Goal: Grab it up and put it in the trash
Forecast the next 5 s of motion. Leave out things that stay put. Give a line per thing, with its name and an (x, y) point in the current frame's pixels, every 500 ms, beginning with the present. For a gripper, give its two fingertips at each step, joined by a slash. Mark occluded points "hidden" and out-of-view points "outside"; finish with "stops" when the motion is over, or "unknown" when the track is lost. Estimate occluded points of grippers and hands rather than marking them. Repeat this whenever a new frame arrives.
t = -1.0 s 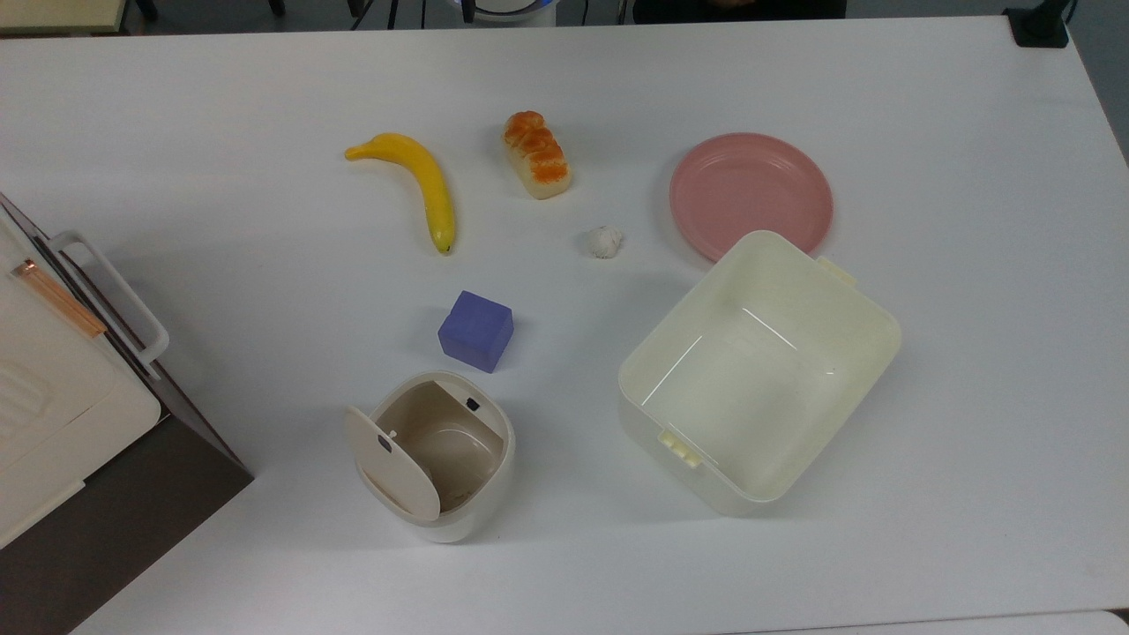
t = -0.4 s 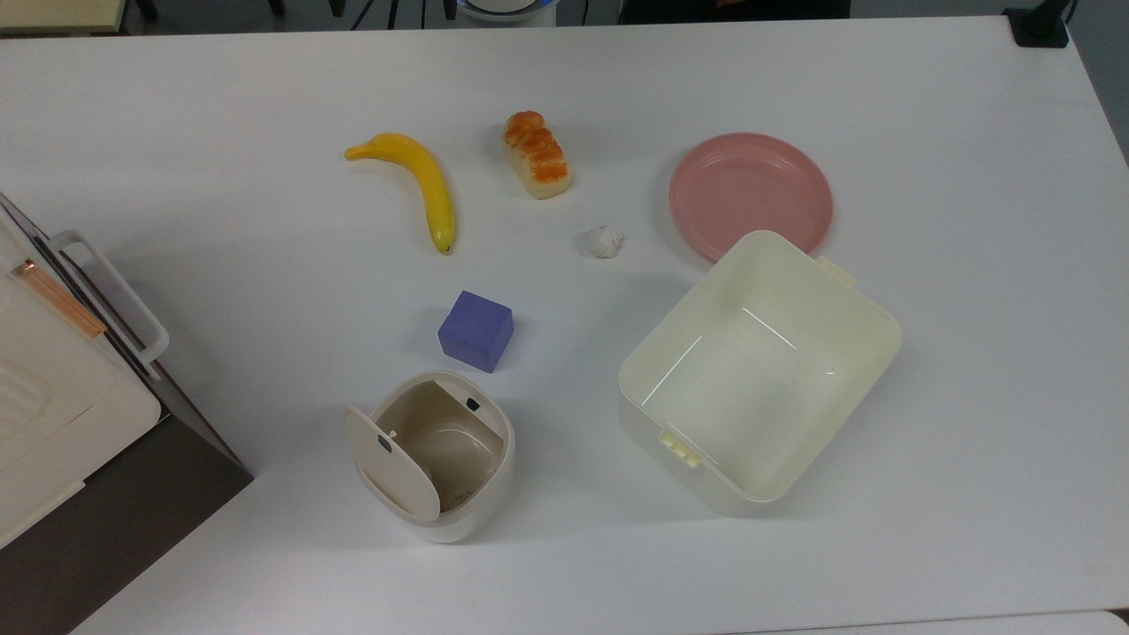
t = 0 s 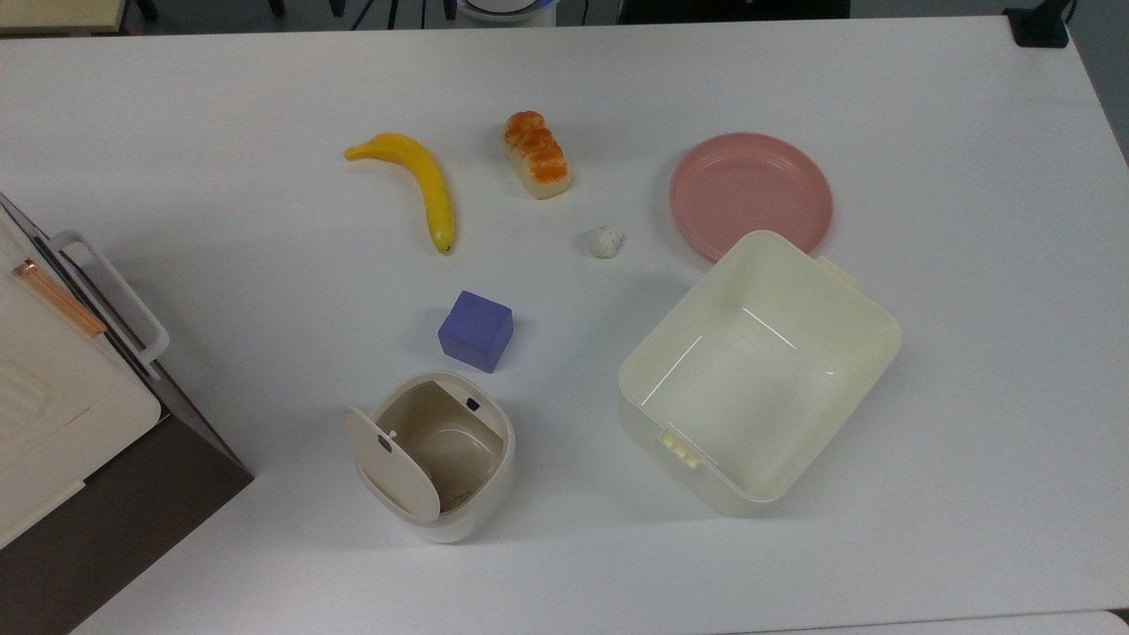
gripper: (347, 13)/(449, 16) (349, 13)/(451, 16) (359, 17)/(460, 18) (361, 18)/(463, 19) (377, 24)/(477, 24) (482, 110)/(571, 117) (540, 168)/(607, 181) (560, 208)/(626, 227) (581, 219)/(644, 235) (582, 227)/(635, 240) (595, 238)/(609, 241)

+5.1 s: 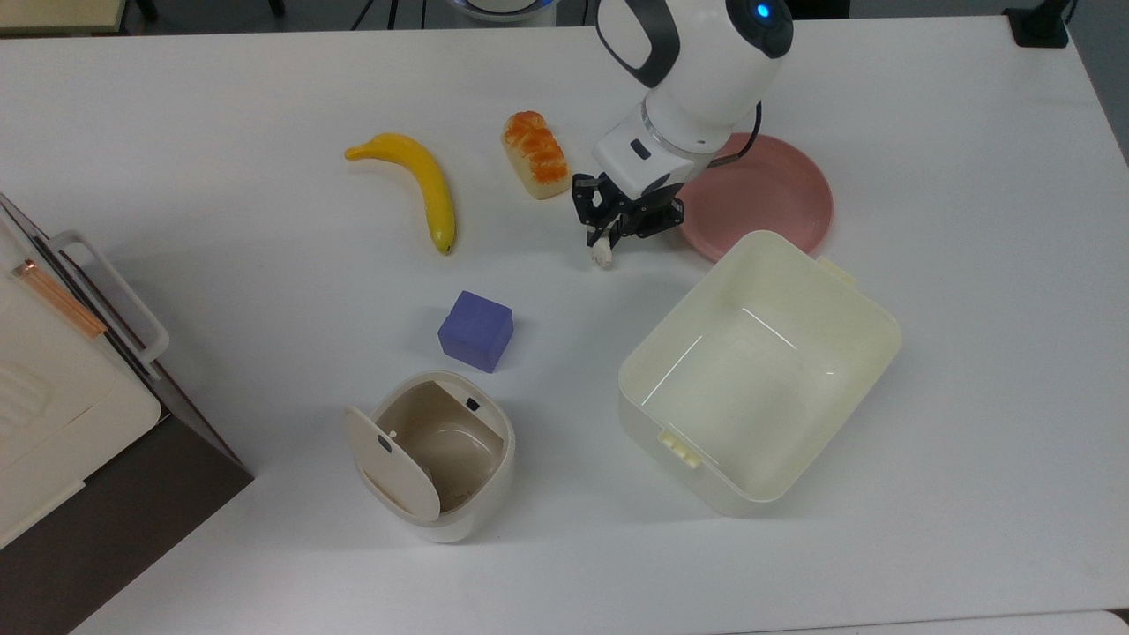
white crumpled paper ball: (602, 250) (542, 264) (484, 307) (448, 404) (457, 415) hidden hidden hidden hidden hidden hidden
gripper: (593, 240)/(606, 244) (537, 251)/(555, 257) (475, 291)/(491, 301) (453, 397)/(467, 409) (448, 395)/(485, 424) (437, 360)/(514, 417) (469, 244)/(560, 277) (405, 106)/(505, 120) (324, 18)/(427, 34) (327, 2)/(430, 9) unknown

